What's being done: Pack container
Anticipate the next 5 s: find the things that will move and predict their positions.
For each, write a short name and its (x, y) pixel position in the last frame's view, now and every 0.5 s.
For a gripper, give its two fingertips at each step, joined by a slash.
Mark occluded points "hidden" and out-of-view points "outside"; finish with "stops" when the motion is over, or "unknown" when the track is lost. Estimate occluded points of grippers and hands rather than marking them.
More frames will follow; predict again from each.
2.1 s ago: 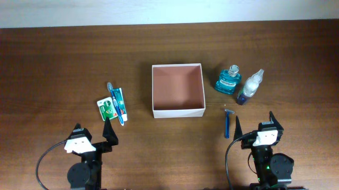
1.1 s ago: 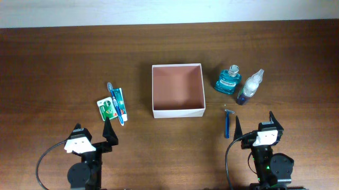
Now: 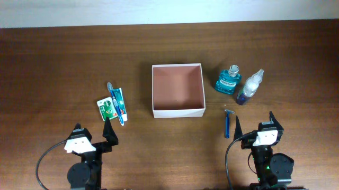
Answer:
robot's right gripper: (237, 117)/(266, 113) (237, 117)/(266, 113) (237, 117)/(266, 113) (237, 117)/(266, 113) (237, 117)/(266, 113) (237, 117)/(266, 113) (250, 110)/(283, 106) (225, 84)/(249, 79) (228, 81)/(253, 79) (248, 79)/(276, 85) (248, 75)/(269, 81)

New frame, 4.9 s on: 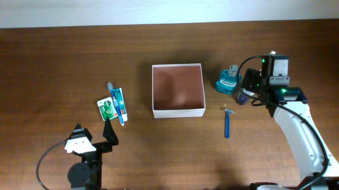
clear pump bottle with purple liquid: (249, 88) (249, 88) (251, 88) (253, 89) (262, 89) (222, 86) (201, 77) (192, 72) (195, 73) stops
robot's right gripper: (248, 76)/(270, 82) (251, 77)/(266, 81) (252, 78)/(264, 81) (255, 78)/(262, 79) (257, 76)/(266, 77) (218, 72)/(227, 70) (192, 57)/(200, 55) (184, 59)/(192, 57) (188, 59)/(195, 57) (188, 61)/(195, 59) (183, 60)/(203, 55)

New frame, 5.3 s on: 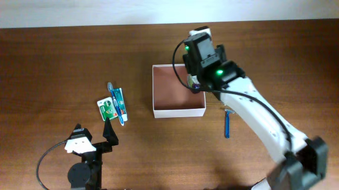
robot's right gripper: (194, 56)/(217, 51) (236, 58)/(258, 62) (229, 66)/(245, 68) (228, 69)/(241, 71) (229, 71)/(239, 73) (226, 68)/(236, 69) (229, 68)/(238, 69) (230, 68)/(238, 69) (229, 70)/(238, 70) (229, 71)/(238, 71) (232, 71)/(246, 71)

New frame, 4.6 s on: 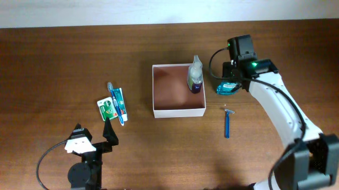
teal mouthwash bottle: (229, 82) (229, 82) (229, 82) (229, 82) (230, 81) (234, 80) (242, 79) (202, 85) (174, 84) (170, 74) (172, 71)
robot's right gripper: (230, 71)/(240, 71) (230, 71)/(245, 71) (226, 73)/(242, 72) (227, 71)/(239, 71) (232, 70)/(240, 70) (235, 69)/(240, 69) (243, 69)/(249, 69) (202, 77)/(207, 75) (170, 71)/(175, 69) (168, 61)/(174, 60) (169, 59)/(175, 58)

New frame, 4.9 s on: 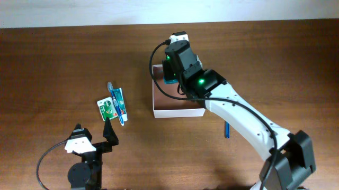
robot's right gripper: (170, 58)/(176, 57) (170, 57)/(176, 56) (175, 57)/(180, 56) (168, 55)/(182, 54) (167, 47)/(185, 45) (211, 56)/(236, 56) (224, 96)/(247, 100) (221, 118)/(240, 121) (221, 124)/(237, 126) (222, 123)/(241, 128) (227, 125)/(232, 126)

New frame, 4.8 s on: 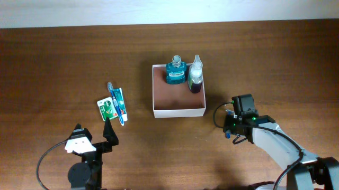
blue disposable razor: (228, 123) (230, 123) (232, 124) (233, 124) (233, 125) (229, 93) hidden (177, 100) (179, 100) stops
robot's right gripper: (226, 124)/(236, 126) (226, 125)/(231, 126) (227, 126)/(233, 127) (231, 126)/(233, 127) (232, 128)/(232, 128) (228, 97)/(228, 97) (187, 89)/(188, 89) (176, 91)/(190, 88) (219, 81)/(240, 80) (282, 80)/(312, 95) (281, 80)/(311, 95)

